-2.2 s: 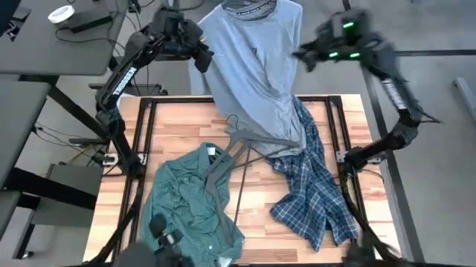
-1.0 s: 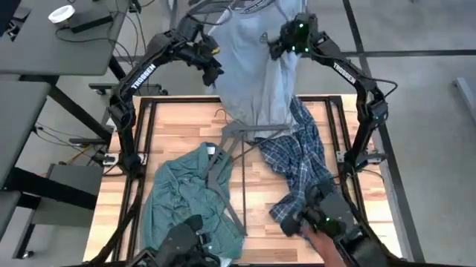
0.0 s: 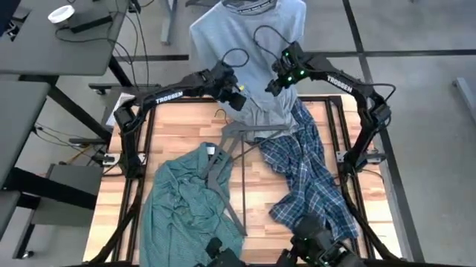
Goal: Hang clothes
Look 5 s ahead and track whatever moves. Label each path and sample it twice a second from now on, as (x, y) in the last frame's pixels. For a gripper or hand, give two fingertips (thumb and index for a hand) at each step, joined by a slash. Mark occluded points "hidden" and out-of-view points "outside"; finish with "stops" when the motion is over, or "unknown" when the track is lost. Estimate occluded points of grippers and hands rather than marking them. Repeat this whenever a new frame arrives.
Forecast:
gray T-shirt: (251, 62) (252, 61) (253, 60) (253, 59) (253, 59) (249, 59) (248, 58) (260, 48) (249, 39) (235, 44) (238, 47)
gray hanger: (228, 178) (224, 183) (220, 188) (217, 191) stops
gray hanger: (240, 143) (240, 149) (240, 155) (239, 159) stops
left gripper: (245, 98)/(243, 88) (246, 116)/(246, 109) (248, 134)/(249, 130) (248, 149)/(251, 146) (248, 149)/(251, 146) (248, 149)/(251, 146) (248, 149)/(251, 146) (248, 149)/(251, 146) (247, 149)/(251, 146) (237, 135)/(244, 127) (221, 131)/(229, 122)
right gripper: (265, 91)/(268, 86) (270, 70)/(272, 65) (275, 49)/(276, 44) (279, 34)/(280, 30) (280, 47)/(283, 42) (259, 81)/(262, 76) (254, 78)/(256, 74) (271, 29)/(273, 24) (272, 36)/(274, 30) (276, 43)/(281, 34) (279, 71)/(284, 62)
hand on the right: outside outside outside (308, 190)/(319, 180) (315, 222)/(329, 211) (288, 248)/(300, 239) (275, 234)/(287, 226) (292, 182)/(305, 174) (300, 193)/(314, 184) (324, 250)/(336, 242) outside

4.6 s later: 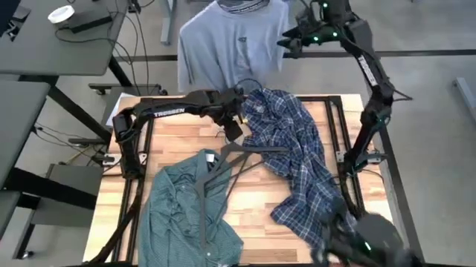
gray T-shirt: (233, 46) (239, 47) (251, 47) (244, 46) stops
blue plaid shirt: (299, 168) (299, 168) (297, 168) (289, 166) stops
gray hanger: (215, 191) (215, 191) (215, 192) (212, 194) (212, 194) (212, 194) (212, 194) (212, 194) (199, 180) (227, 106) (247, 98)
left gripper: (235, 132)/(242, 122) (217, 131)/(225, 122) (206, 133)/(216, 125) (204, 133)/(215, 126) (205, 133)/(217, 125) (208, 157)/(219, 152) (198, 163)/(210, 157) (189, 162)/(201, 155) (187, 159)/(198, 151) (191, 141)/(200, 132) (206, 136)/(215, 128)
right gripper: (277, 43)/(283, 34) (280, 78)/(285, 69) (256, 112)/(256, 103) (230, 128)/(229, 119) (243, 129)/(240, 119) (251, 143)/(246, 135) (239, 156)/(233, 149) (225, 166)/(220, 159) (221, 156)/(219, 153) (261, 91)/(260, 88) (280, 90)/(279, 86)

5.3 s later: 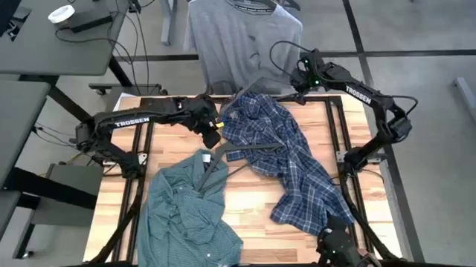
gray hanger: (260, 93) (259, 92) (259, 92) (258, 91) (259, 94) (259, 96) (257, 97) (256, 99) (252, 103) (248, 106) (245, 108)
gray hanger: (233, 159) (233, 159) (233, 159) (233, 159) (233, 159) (233, 159) (233, 159) (232, 160) (230, 164) (228, 169) (227, 171)
left gripper: (215, 133)/(224, 126) (218, 129)/(227, 121) (220, 125)/(229, 117) (223, 120)/(232, 112) (227, 125)/(238, 120) (229, 125)/(240, 123) (230, 123)/(238, 122) (231, 122)/(236, 121) (231, 124)/(235, 123) (230, 126)/(235, 125) (230, 128)/(236, 126)
right gripper: (292, 89)/(291, 85) (291, 89)/(290, 85) (290, 89)/(289, 85) (289, 89)/(289, 85) (291, 91)/(290, 88) (291, 92)/(290, 89) (291, 91)/(290, 88) (292, 91)/(291, 87) (288, 92)/(287, 89) (284, 94)/(283, 90) (282, 95)/(281, 91)
hand on the right: outside outside outside outside outside outside outside (349, 247)/(359, 238) (344, 247)/(356, 239) (340, 248)/(352, 240) (337, 248)/(350, 241)

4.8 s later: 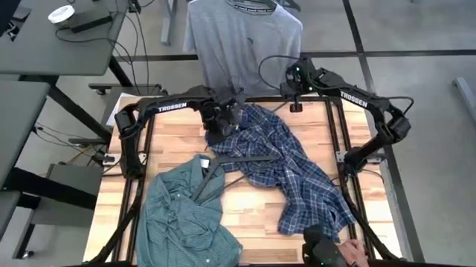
blue plaid shirt: (283, 168) (283, 168) (282, 168) (275, 168) (268, 169) (261, 169) (254, 169) (252, 168) (251, 167) (247, 165) (241, 163)
gray hanger: (245, 108) (245, 108) (244, 109) (235, 111) (227, 113) (222, 113) (218, 112) (216, 110) (215, 108) stops
gray hanger: (227, 171) (227, 171) (226, 171) (222, 169) (217, 167) (214, 165) (211, 164) (210, 163) (210, 162) (205, 160) (202, 159)
left gripper: (230, 128)/(234, 126) (231, 129)/(238, 126) (231, 129)/(240, 126) (228, 122)/(237, 120) (224, 116)/(235, 114) (218, 112)/(228, 107) (210, 109)/(218, 101) (206, 113)/(213, 105) (204, 117)/(210, 109) (203, 109)/(207, 104) (203, 101)/(205, 97)
right gripper: (282, 95)/(281, 91) (282, 95)/(281, 91) (280, 96)/(279, 92) (268, 101)/(268, 98) (257, 107)/(257, 103) (251, 108)/(251, 105) (249, 107)/(248, 103) (248, 105)/(247, 102) (247, 104)/(247, 100) (245, 103)/(245, 100) (244, 102)/(243, 98)
hand on the right: (337, 248)/(350, 240) (337, 249)/(350, 241) (334, 250)/(347, 243) (320, 256)/(331, 250) (307, 262)/(316, 257) (297, 265)/(307, 260) (291, 264)/(302, 258) (289, 264)/(300, 258) (288, 264)/(299, 258) (287, 265)/(297, 260) (285, 266)/(294, 261)

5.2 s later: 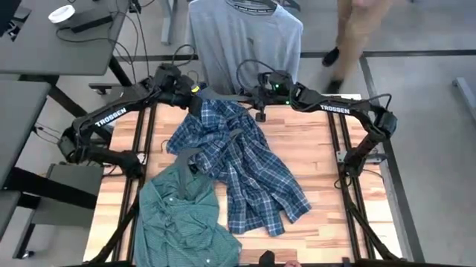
blue plaid shirt: (237, 162) (231, 162) (228, 162) (229, 161) (229, 161) (229, 161) (226, 159) (223, 158) (219, 156) (211, 152) (207, 150)
gray hanger: (212, 105) (213, 108) (216, 113) (219, 113) (219, 113) (218, 113) (213, 110) (207, 107) (202, 104) (198, 100) (196, 98)
gray hanger: (200, 159) (203, 159) (202, 159) (205, 161) (205, 162) (205, 162) (202, 162) (199, 162) (196, 162) (192, 161) (190, 159)
left gripper: (203, 97)/(205, 94) (204, 101)/(206, 98) (196, 105)/(199, 102) (194, 107)/(196, 104) (193, 108)/(195, 105) (192, 110)/(194, 107) (191, 108)/(194, 105) (191, 107)/(193, 104) (190, 105)/(192, 102) (188, 100)/(190, 97) (187, 100)/(189, 97)
right gripper: (243, 102)/(242, 98) (238, 107)/(237, 97) (255, 79)/(260, 70) (232, 99)/(237, 92) (226, 100)/(228, 93) (222, 99)/(222, 93) (226, 96)/(226, 91) (230, 93)/(230, 89) (233, 90)/(233, 86) stops
hand on the right: (284, 266)/(292, 262) outside outside outside outside outside outside outside (242, 256)/(256, 250) stops

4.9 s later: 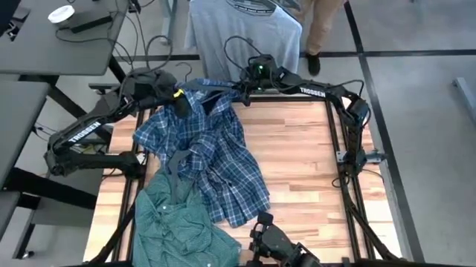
blue plaid shirt: (207, 150) (207, 150) (210, 133) (208, 121) (208, 125) (212, 127) (228, 125) (237, 124) (237, 125) (237, 126) (241, 104)
gray hanger: (196, 98) (197, 98) (203, 87) (200, 82) (199, 92) (202, 93) (213, 88) (219, 86) (219, 87) (219, 89) (228, 62)
gray hanger: (190, 159) (190, 159) (194, 152) (195, 147) (198, 148) (201, 149) (207, 150) (210, 151) (210, 151) (210, 151) (212, 144)
left gripper: (187, 99)/(189, 96) (189, 101)/(191, 98) (193, 90)/(196, 87) (183, 86)/(186, 83) (175, 90)/(176, 86) (173, 90)/(173, 82) (178, 88)/(176, 78) (185, 80)/(183, 72) (191, 70)/(190, 64) (198, 59)/(198, 56) (190, 63)/(191, 58)
right gripper: (232, 89)/(232, 85) (234, 91)/(234, 88) (233, 101)/(233, 96) (242, 93)/(242, 81) (250, 92)/(248, 76) (251, 95)/(252, 83) (257, 87)/(260, 81) (262, 82)/(265, 79) (262, 83)/(264, 80) (262, 85)/(264, 81) (271, 64)/(273, 60)

